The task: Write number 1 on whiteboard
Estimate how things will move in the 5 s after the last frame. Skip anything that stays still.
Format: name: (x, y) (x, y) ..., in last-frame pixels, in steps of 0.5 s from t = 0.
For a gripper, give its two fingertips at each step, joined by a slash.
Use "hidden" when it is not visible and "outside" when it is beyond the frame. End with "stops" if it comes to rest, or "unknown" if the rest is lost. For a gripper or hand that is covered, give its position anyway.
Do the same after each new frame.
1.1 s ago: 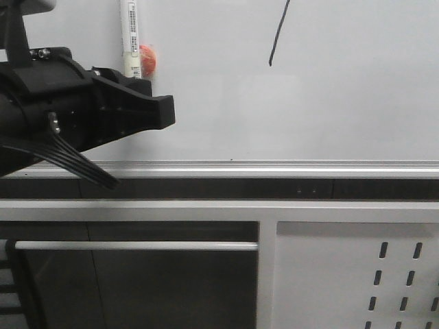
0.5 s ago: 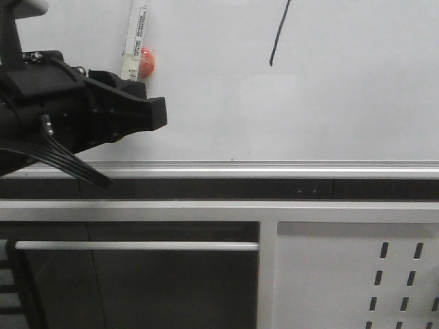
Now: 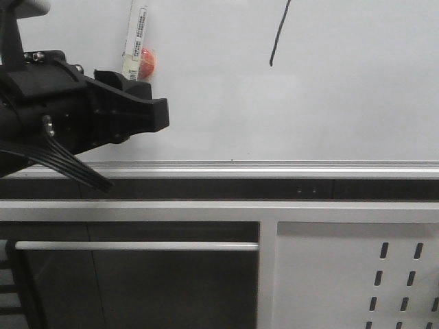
robot's left gripper: (122, 96)/(144, 95) (118, 117)/(145, 119) (70, 114)/(99, 116) outside outside outside outside stops

